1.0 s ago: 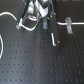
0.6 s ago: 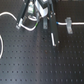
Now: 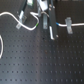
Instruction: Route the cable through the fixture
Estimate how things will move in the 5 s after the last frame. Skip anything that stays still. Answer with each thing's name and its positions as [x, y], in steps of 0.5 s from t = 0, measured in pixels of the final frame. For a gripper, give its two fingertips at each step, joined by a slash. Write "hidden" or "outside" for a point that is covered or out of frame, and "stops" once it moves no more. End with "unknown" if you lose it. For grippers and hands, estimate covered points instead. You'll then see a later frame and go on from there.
white cable with colored bands: [38, 21] [38, 21] [38, 21] [39, 20] [39, 20] [39, 20] [39, 20] [38, 19] [39, 18] stops
robot gripper: [39, 17]/[41, 16] [39, 14]/[41, 13] [40, 14]/[41, 13] [39, 14]/[41, 14] [40, 14]/[41, 14] [41, 15]/[42, 15] [42, 15]/[44, 15] [42, 14]/[44, 14] [45, 14]/[46, 14] [46, 14]/[48, 14] [43, 13]/[44, 13]

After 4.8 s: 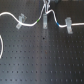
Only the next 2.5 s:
white cable with colored bands: [40, 19] [39, 19] [39, 19] [39, 19] [38, 19] [38, 20]
robot gripper: [46, 13]/[47, 13] [40, 13]/[41, 13] [39, 12]/[40, 13] [38, 13]/[40, 13] [39, 15]/[41, 15] [39, 17]/[41, 17]

